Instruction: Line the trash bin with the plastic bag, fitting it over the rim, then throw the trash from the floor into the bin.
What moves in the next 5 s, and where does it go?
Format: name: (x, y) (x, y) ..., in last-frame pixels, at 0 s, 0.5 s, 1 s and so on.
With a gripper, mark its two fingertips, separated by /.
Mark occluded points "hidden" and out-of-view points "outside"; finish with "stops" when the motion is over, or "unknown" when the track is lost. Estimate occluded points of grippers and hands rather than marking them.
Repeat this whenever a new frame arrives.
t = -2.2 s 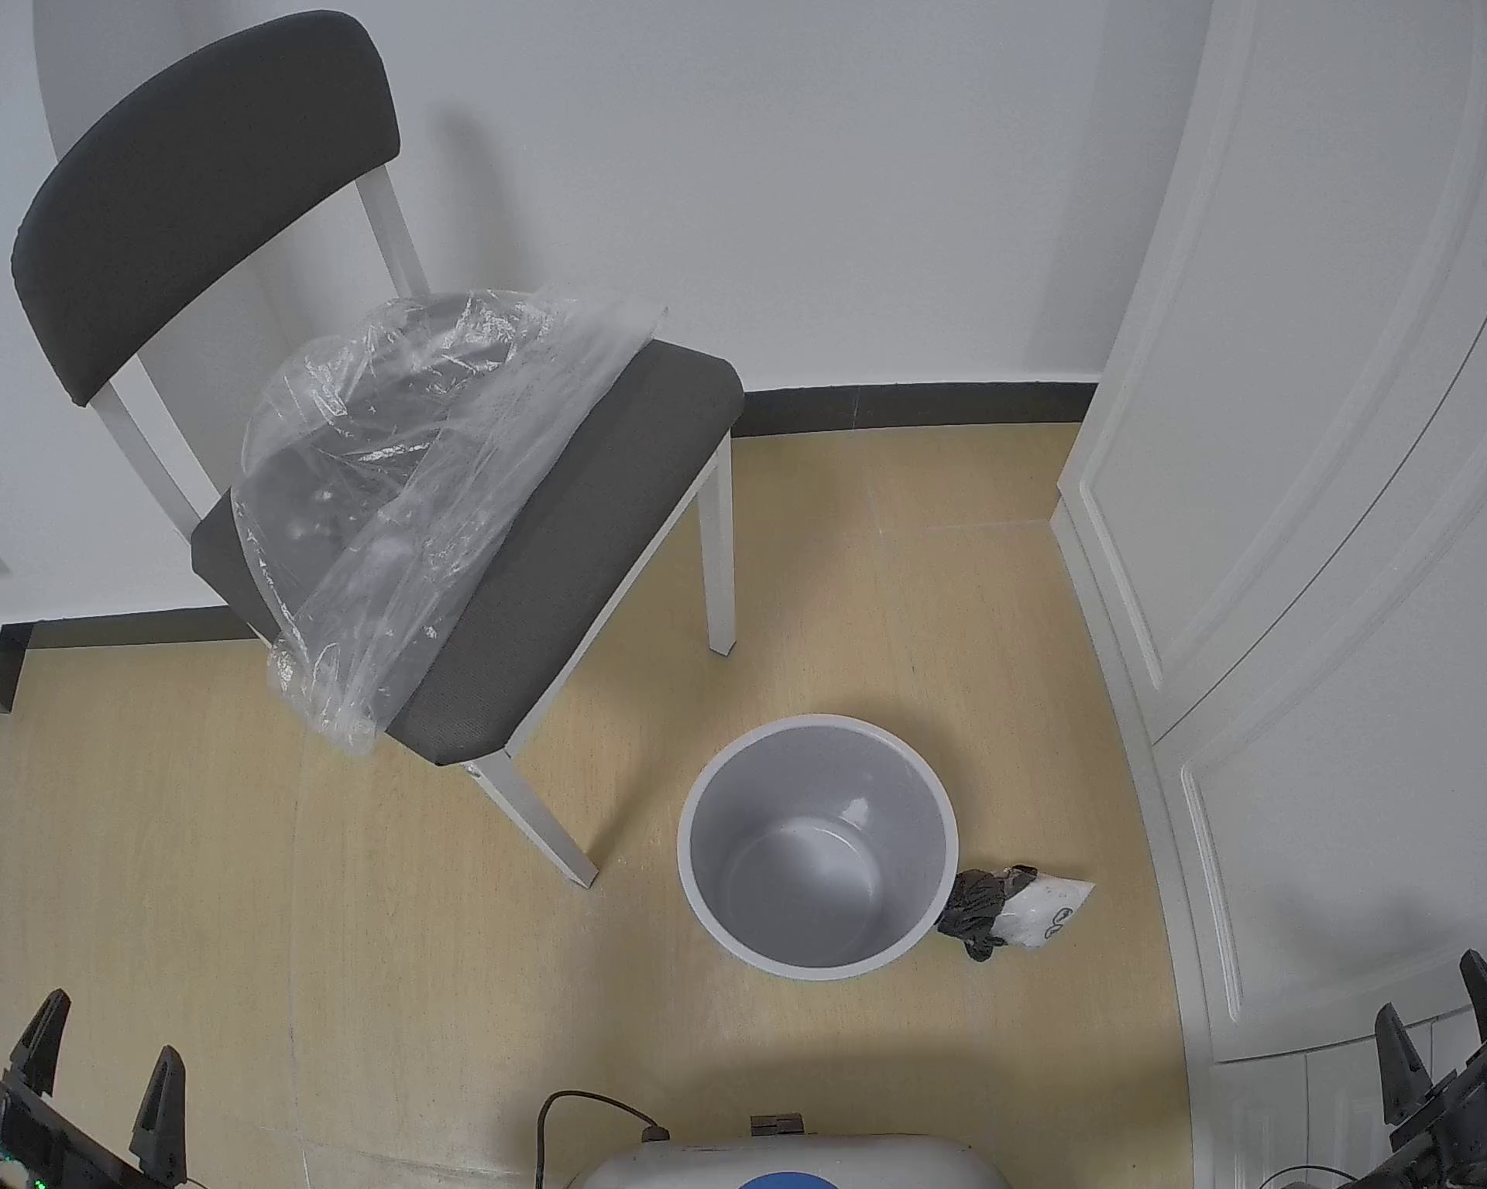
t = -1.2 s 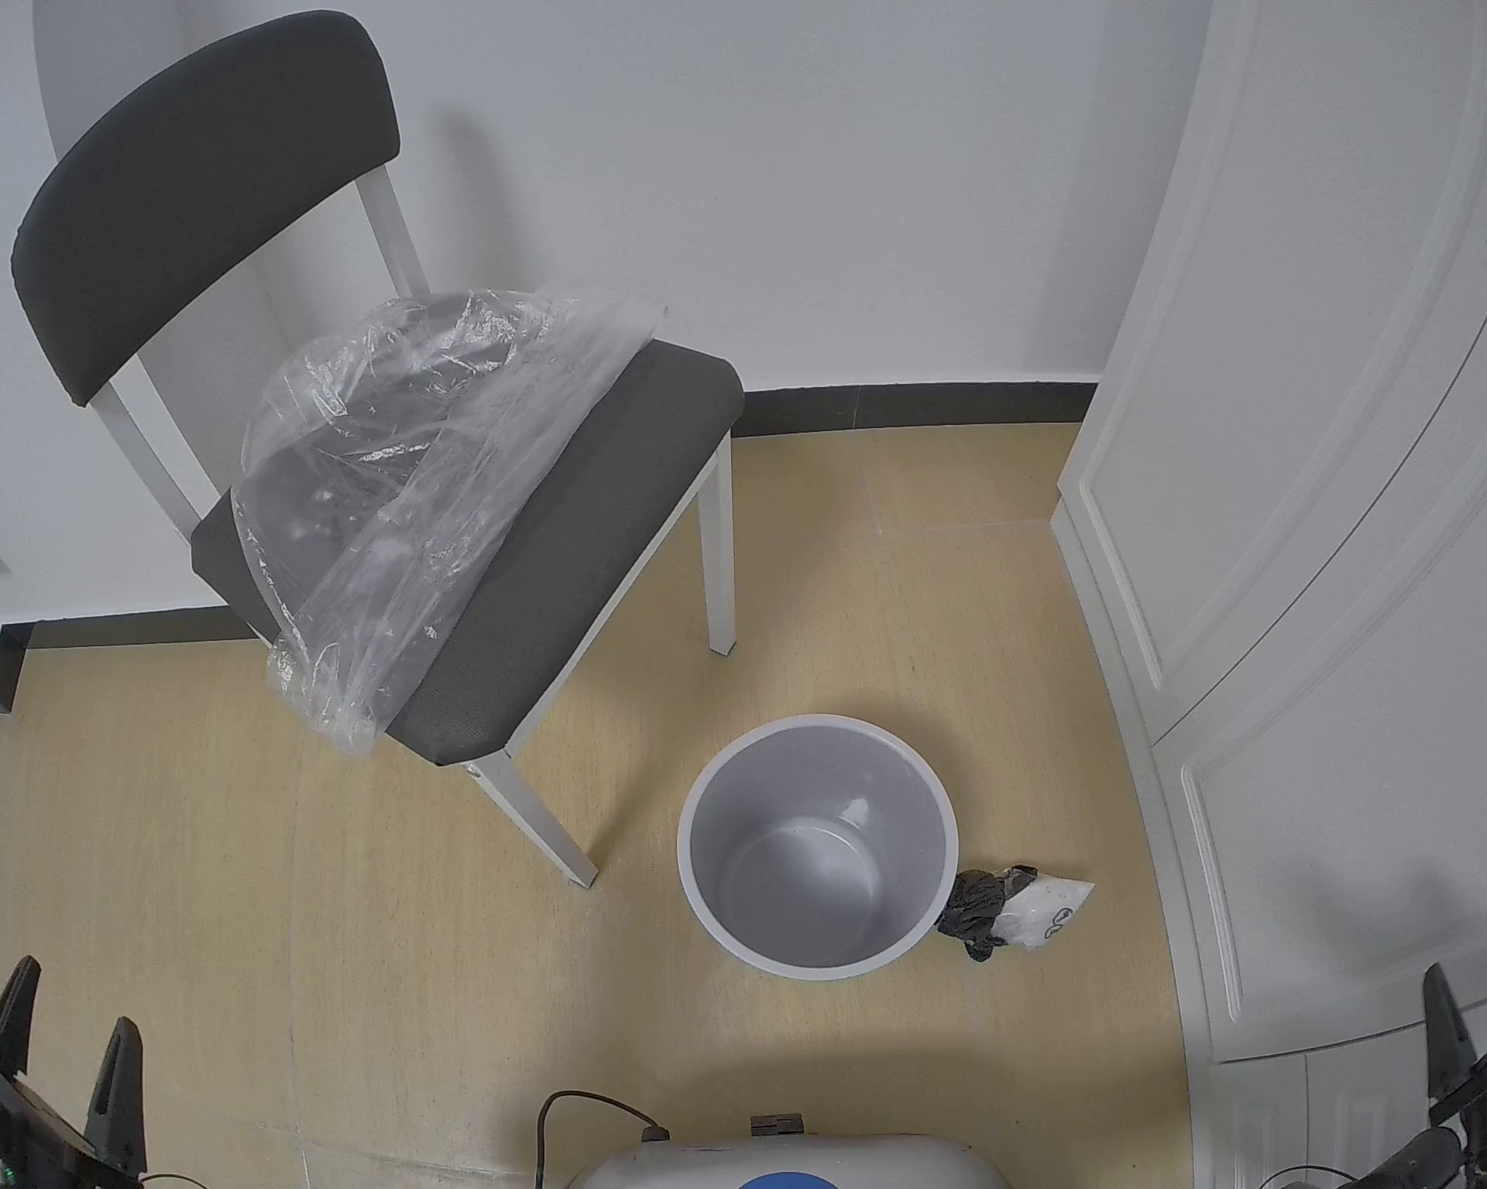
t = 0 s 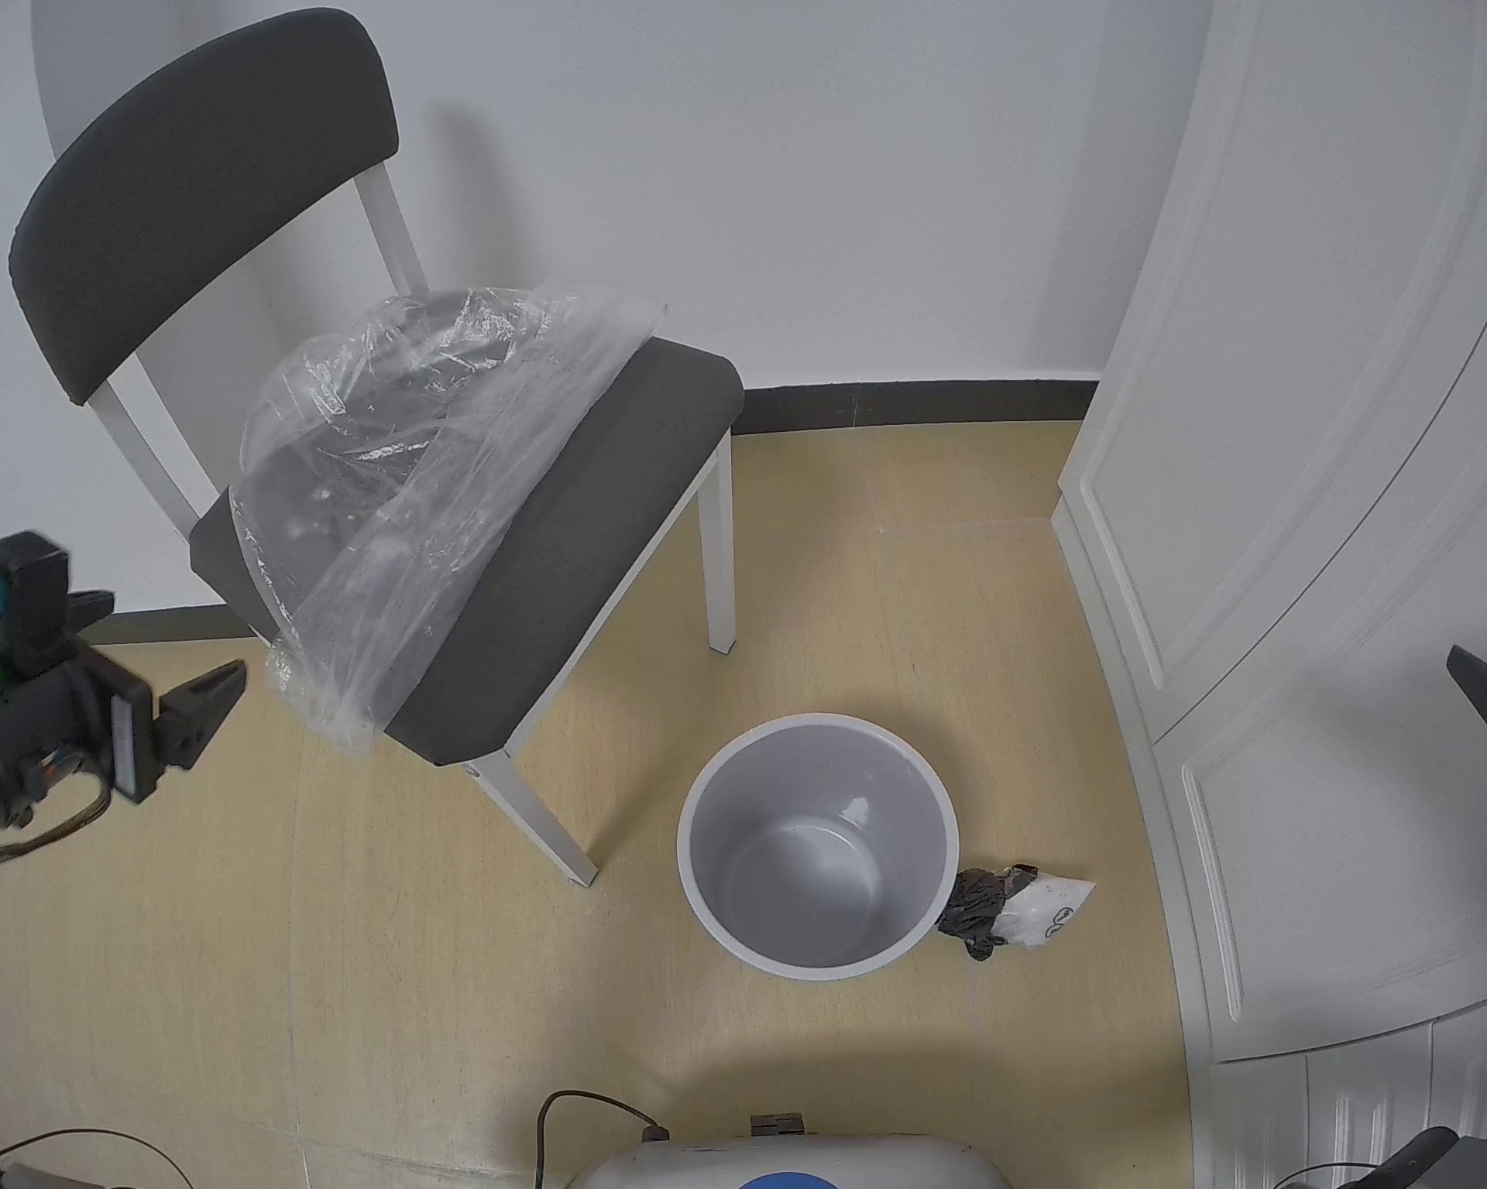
clear plastic bag: (418, 476) (418, 476) (418, 476) (418, 474) (411, 467) (406, 459) (402, 451) stops
robot's left gripper: (115, 601)/(240, 670) (255, 573)/(388, 668) (284, 621)/(400, 725) (274, 603)/(387, 700) (258, 592)/(368, 685) (234, 557)/(343, 649) (212, 542)/(320, 630) (263, 522)/(373, 609) (292, 517)/(400, 599) (233, 462)/(341, 531) (248, 506)/(351, 583)
robot's right gripper: (1455, 655)/outside (1429, 631)/(1479, 648) (1419, 648)/(1470, 661) (1421, 648)/(1471, 660) (1422, 646)/(1472, 658) (1420, 648)/(1470, 658) (1422, 649)/(1470, 659) (1424, 647)/(1473, 657) (1424, 648)/(1472, 657) (1420, 651)/(1469, 660) (1413, 660)/(1463, 667)

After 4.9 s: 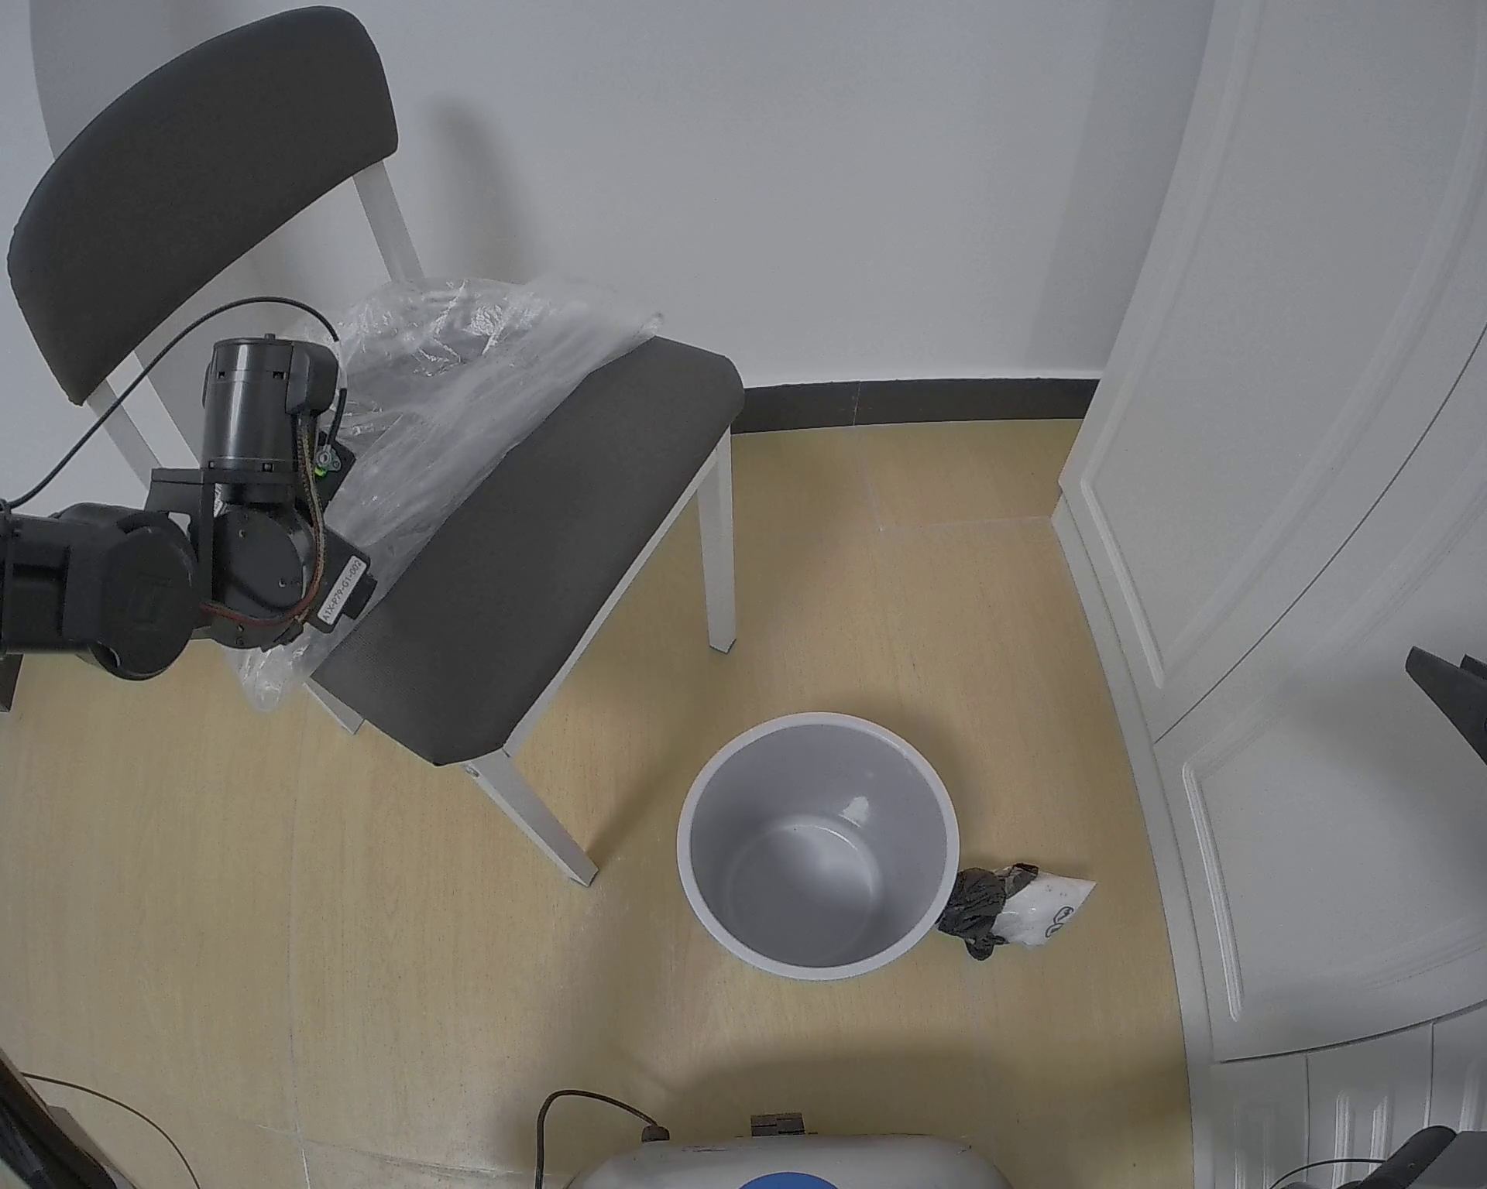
clear plastic bag: (395, 443) (393, 443) (391, 442) (390, 441) (390, 441) (400, 437) (411, 431) (423, 425) (492, 394) (551, 411) (570, 428)
robot's left gripper: (241, 501)/(347, 575) (247, 493)/(347, 570) (231, 486)/(328, 565) (226, 504)/(314, 591) (222, 497)/(308, 585) (259, 532)/(270, 543) (272, 510)/(277, 515) (342, 335)/(349, 339) (459, 215)/(468, 220) (516, 120)/(526, 124) (581, 78)/(592, 83)
robot's right gripper: (1414, 659)/(1464, 666) (1412, 663)/(1461, 669) (1411, 664)/(1460, 669) (1408, 668)/(1458, 673) (1408, 668)/(1457, 673) (1407, 668)/(1457, 673) (1373, 611)/(1409, 645) (1238, 690)/(1290, 706) (1161, 758)/(1228, 755) (1126, 817)/(1198, 801) (1032, 884)/(1108, 876)

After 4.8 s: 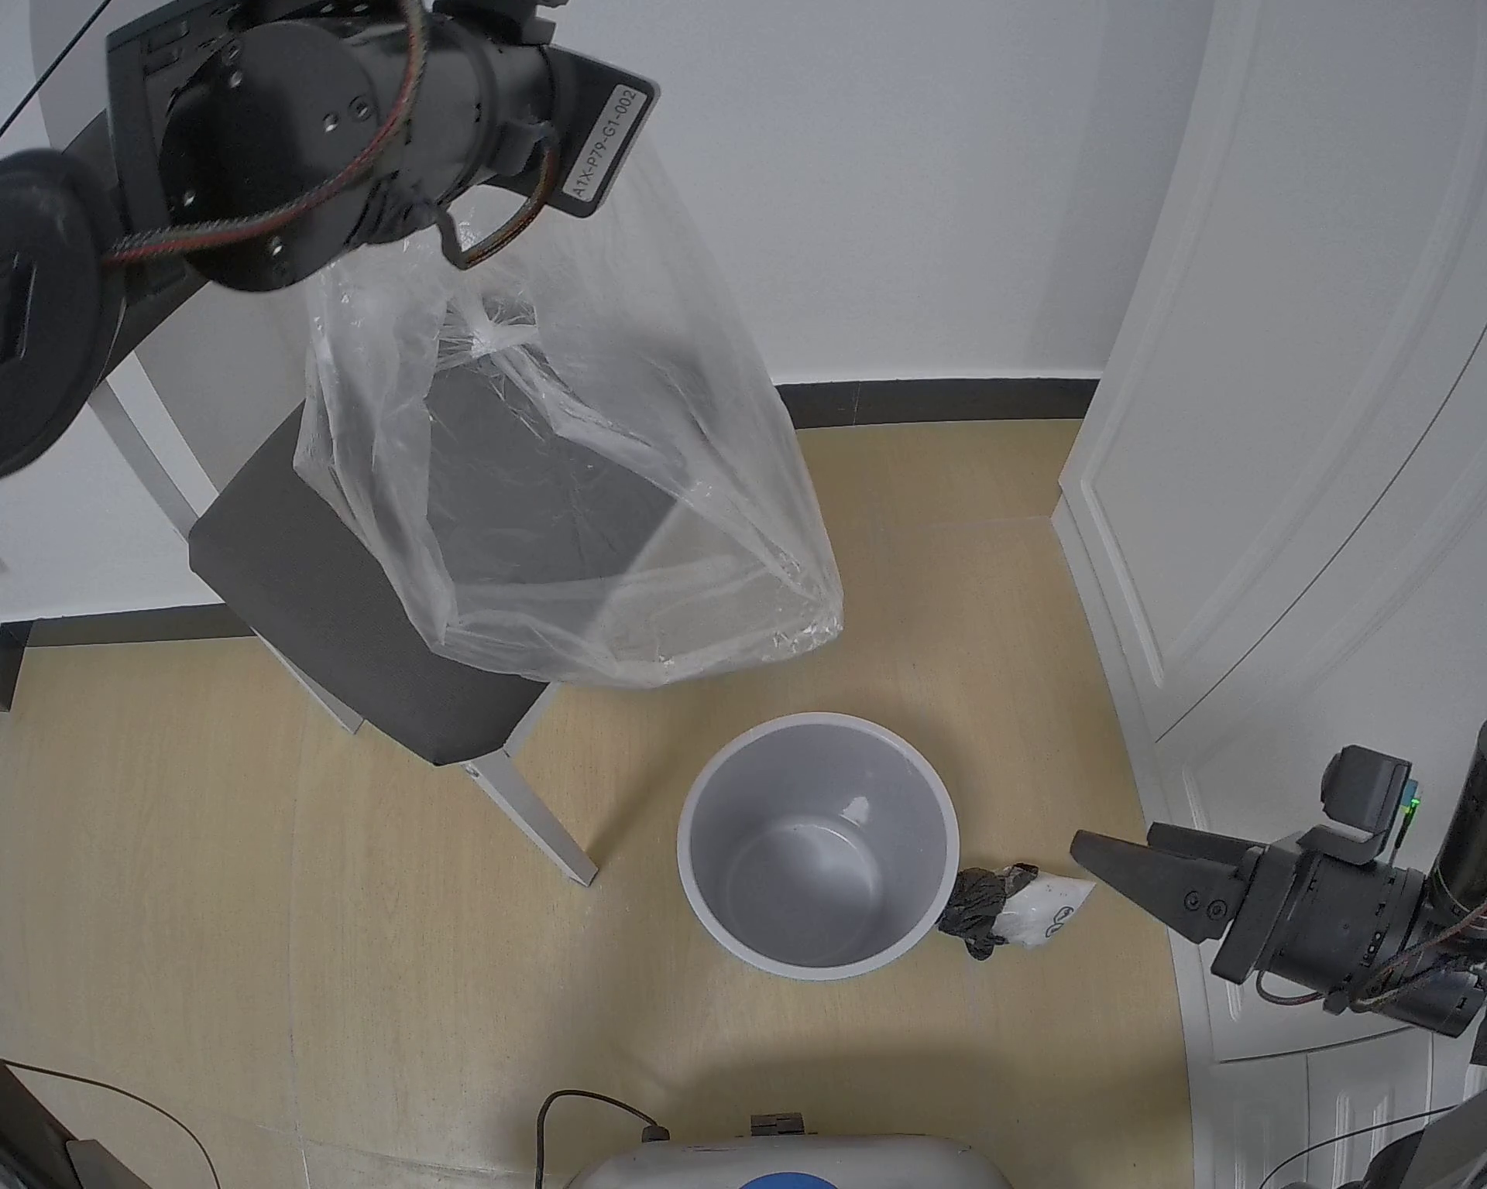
clear plastic bag: (562, 423) (583, 435) (627, 412) (670, 373) (671, 365) (680, 378) (692, 388) (697, 398) (707, 409) (742, 441) (837, 553)
robot's left gripper: (552, 89)/(562, 93) (621, 83)/(632, 88) (663, 51)/(675, 55) outside/(677, 2) outside outside outside outside (644, 0)/(657, 4) (630, 79)/(642, 83) (714, 313)/(725, 317)
robot's right gripper: (1082, 844)/(1154, 834) (917, 933)/(1015, 929) (781, 774)/(884, 856) (831, 643)/(903, 761) (835, 603)/(897, 727) (837, 596)/(893, 717) (846, 587)/(900, 709) (861, 586)/(908, 695) (899, 627)/(902, 633) (972, 569)/(976, 575) (1129, 580)/(1132, 585)

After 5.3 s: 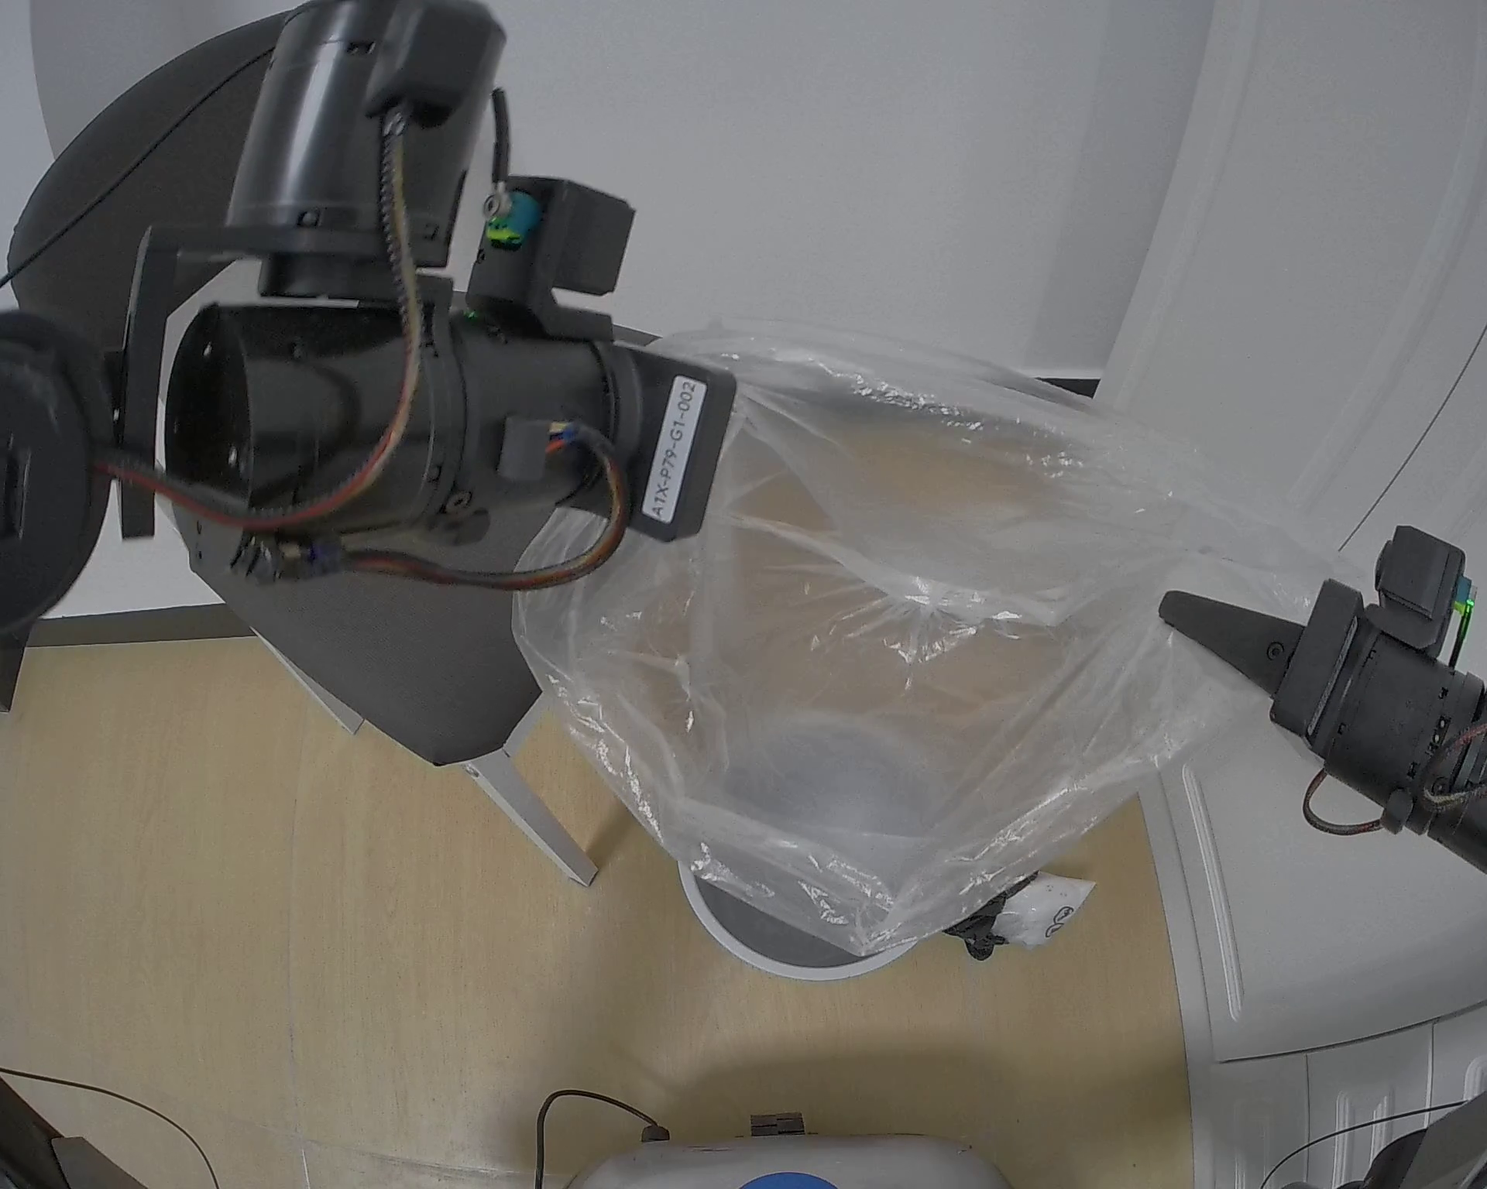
clear plastic bag: (895, 620) (897, 722) (904, 837) (899, 910) (886, 921) (882, 928) (893, 934) (953, 938) (955, 942) (926, 933) (882, 946)
robot's left gripper: (696, 415)/(706, 418) (629, 596)/(638, 599) (565, 723)/(575, 726) (522, 753)/(531, 756) (472, 774)/(481, 777) (436, 798)/(444, 801) (536, 818)/(544, 823) (772, 862)/(783, 869) (800, 828)/(810, 833) (794, 803)/(804, 806) (799, 820)/(809, 823)
robot's right gripper: (1167, 609)/(1170, 613) (1180, 675)/(1184, 676) (1244, 840)/(1248, 835) (1269, 878)/(1273, 872) (1281, 882)/(1285, 876) (1288, 880)/(1292, 873) (1275, 839)/(1278, 833) (1220, 867)/(1223, 860) (1163, 860)/(1166, 854) (1114, 836)/(1117, 832) (1055, 869)/(1058, 865)

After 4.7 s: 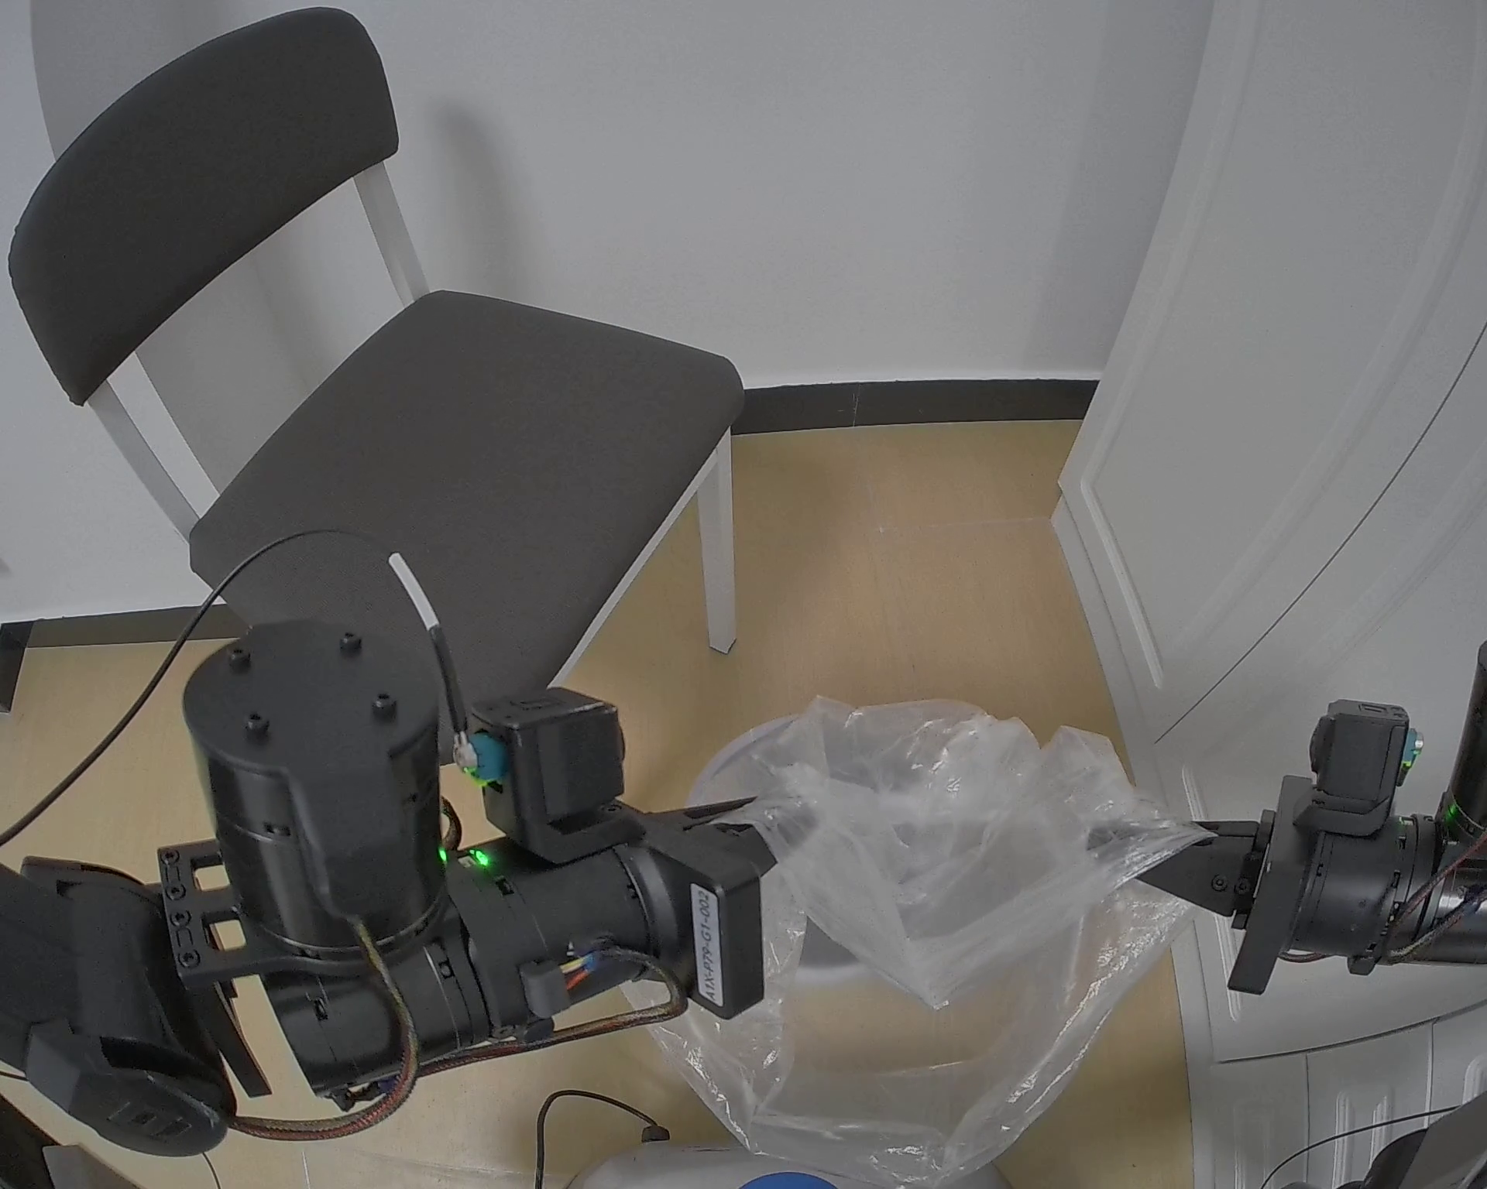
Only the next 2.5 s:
clear plastic bag: (915, 929) (860, 957) (820, 924) (829, 878) (836, 897) (841, 913)
robot's left gripper: (799, 809)/(809, 812) (789, 830)/(799, 834) (774, 797)/(782, 799) (805, 771)/(812, 770) (818, 790)/(825, 790) (831, 779)/(838, 778)
robot's right gripper: (1096, 845)/(1099, 841) (1012, 890)/(1017, 887) (956, 869)/(961, 867) (955, 832)/(960, 831) (962, 859)/(966, 859) (980, 913)/(984, 913)

